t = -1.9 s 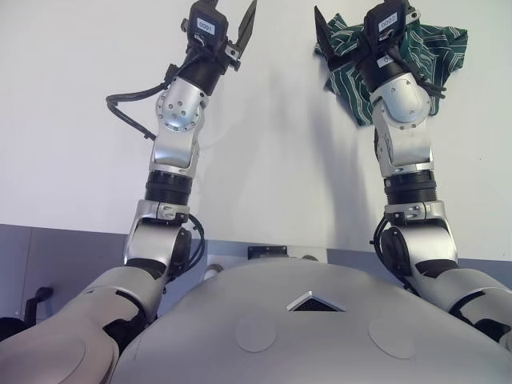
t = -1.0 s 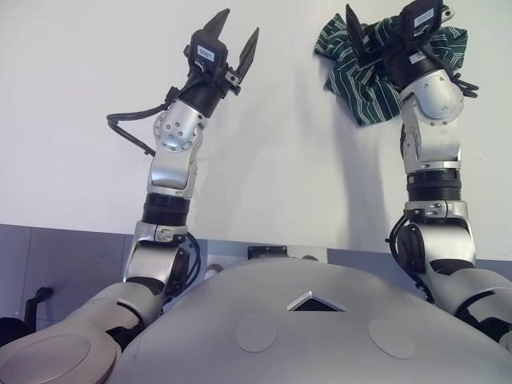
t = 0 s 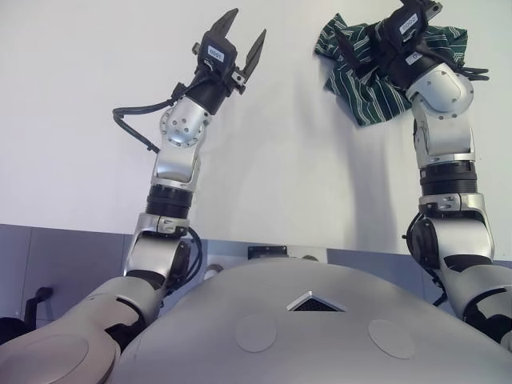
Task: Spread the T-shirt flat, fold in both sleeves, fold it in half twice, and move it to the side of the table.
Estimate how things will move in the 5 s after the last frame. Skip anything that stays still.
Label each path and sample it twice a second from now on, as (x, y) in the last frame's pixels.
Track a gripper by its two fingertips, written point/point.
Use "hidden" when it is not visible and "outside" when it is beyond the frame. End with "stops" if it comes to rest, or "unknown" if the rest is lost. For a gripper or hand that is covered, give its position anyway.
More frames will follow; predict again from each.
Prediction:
green striped T-shirt: (388, 64) (388, 64) (359, 76) (334, 89) (328, 91) (322, 90) (324, 130) (336, 88) (313, 93) (303, 94) (302, 94)
left gripper: (238, 8)/(266, 29) (233, 3)/(262, 22) (237, 8)/(266, 28) (279, 104)/(286, 131) (275, 114)/(274, 141) (256, 105)/(263, 133) (252, 103)/(258, 133) (237, 96)/(244, 124) (225, 97)/(235, 126) (223, 108)/(235, 134) (227, 116)/(239, 140)
right gripper: (334, 28)/(392, 0) (338, 2)/(394, 0) (294, 104)/(322, 60) (361, 68)/(407, 14) (353, 113)/(380, 60) (352, 104)/(381, 55) (346, 184)/(354, 133) (394, 86)/(435, 37) (357, 124)/(379, 76) (334, 138)/(348, 95) (329, 129)/(344, 95)

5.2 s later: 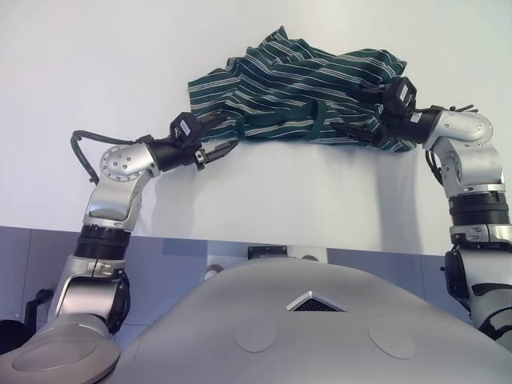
green striped T-shirt: (302, 94) (302, 94) (302, 94) (302, 94) (302, 82) (300, 51) (303, 71) (300, 78) (295, 86) (292, 76) (282, 28)
left gripper: (228, 117)/(239, 141) (227, 121)/(235, 138) (225, 125)/(232, 136) (224, 130)/(228, 134) (218, 96)/(220, 100) (197, 9)/(200, 16) (210, 44)/(217, 74) (234, 77)/(241, 104) (264, 127)/(268, 141) (271, 147)/(274, 152) outside
right gripper: (330, 124)/(346, 93) (329, 121)/(342, 97) (328, 118)/(338, 100) (327, 115)/(334, 104) (343, 81)/(348, 76) (370, 6)/(376, 3) (357, 29)/(366, 16) (357, 31)/(365, 19) (358, 33)/(363, 24) (360, 28)/(365, 21) (378, 0)/(384, 0)

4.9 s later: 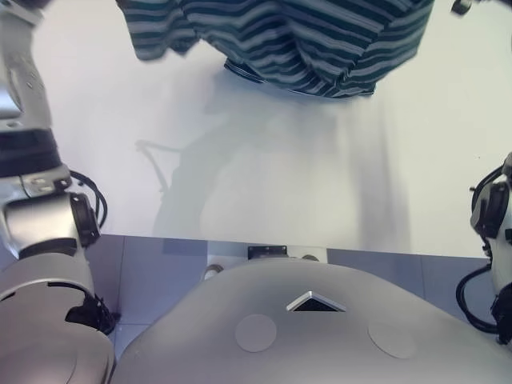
green striped T-shirt: (284, 32) (274, 14) (285, 6) (289, 123) (282, 160) (280, 162) (278, 157) (273, 145) (267, 133) (266, 124) (291, 104)
left gripper: outside outside outside (247, 251)/(246, 256) (224, 252)/(216, 277) (213, 124)/(218, 159) (208, 49)/(225, 79) (205, 42)/(224, 68) (202, 36)/(223, 57) (178, 0)/(205, 0) (194, 24)/(217, 29)
right gripper: (378, 0)/(384, 0) outside outside (346, 221)/(345, 213) (369, 252)/(358, 226) (359, 114)/(373, 83) (331, 5)/(383, 0) (336, 17)/(386, 0) (341, 29)/(389, 0) (316, 34)/(362, 5) (333, 73)/(362, 21)

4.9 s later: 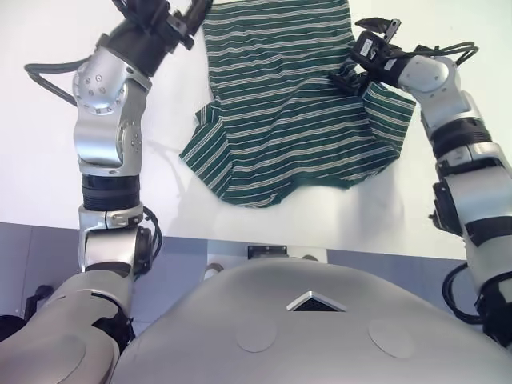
green striped T-shirt: (291, 102) (290, 112) (291, 116) (292, 119) (292, 122) (292, 122) (292, 122) (292, 122) (293, 122) (294, 121) (297, 120)
left gripper: (188, 0)/(216, 0) (216, 118)/(222, 146) (199, 124)/(204, 152) (182, 131)/(187, 158) (169, 137)/(173, 160) (171, 144)/(172, 151) (170, 138)/(172, 149) (166, 144)/(168, 157) (176, 149)/(177, 155) (196, 152)/(196, 157) (209, 131)/(209, 135)
right gripper: (328, 75)/(355, 23) (351, 64)/(388, 10) (367, 83)/(405, 34) (384, 103)/(421, 57) (397, 119)/(434, 76) (396, 119)/(433, 77) (394, 122)/(431, 81) (392, 124)/(428, 83) (389, 127)/(424, 86) (386, 127)/(420, 86) (385, 127)/(418, 86)

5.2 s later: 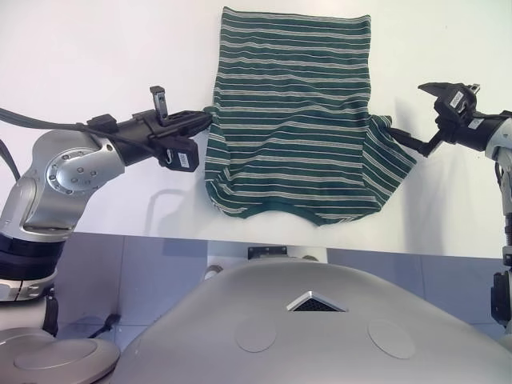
left gripper: (212, 115)/(212, 120) (249, 131)/(250, 137) (258, 112)/(261, 128) (253, 95)/(257, 118) (254, 94)/(258, 118) (256, 92)/(260, 116) (260, 85)/(264, 109) (261, 84)/(265, 109) (252, 118)/(254, 142) (227, 180)/(226, 203) (226, 180)/(222, 214)
right gripper: (385, 127)/(418, 86) (380, 130)/(410, 87) (404, 145)/(428, 98) (418, 166)/(432, 126) (411, 170)/(417, 147) (403, 164)/(405, 156) (382, 155)/(382, 150) (332, 154)/(332, 148) (340, 175)/(335, 148) (370, 216)/(363, 186) (357, 215)/(352, 184)

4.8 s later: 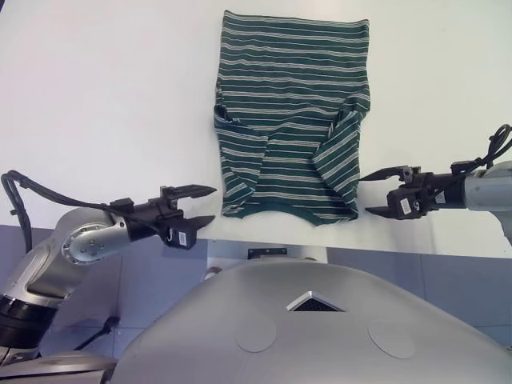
green striped T-shirt: (292, 115) (292, 115) (292, 115) (292, 115) (292, 123) (293, 146) (296, 109) (301, 79) (301, 69) (301, 66) (294, 100)
left gripper: (217, 190)/(215, 217) (241, 166)/(232, 210) (239, 187)/(231, 221) (236, 204)/(234, 217) (234, 217)/(234, 222) (226, 219)/(226, 224) (230, 105)/(231, 110) (240, 34)/(242, 39) (230, 7)/(236, 11) (183, 0)/(208, 1) (146, 0)/(196, 0)
right gripper: (365, 209)/(359, 179) (345, 223)/(342, 192) (345, 212)/(342, 200) (342, 211)/(341, 205) (344, 218)/(344, 213) (359, 224)/(357, 217) (357, 115)/(357, 109) (362, 47)/(364, 42) (368, 30)/(377, 22) (359, 20)/(403, 1) (308, 112)/(333, 60)

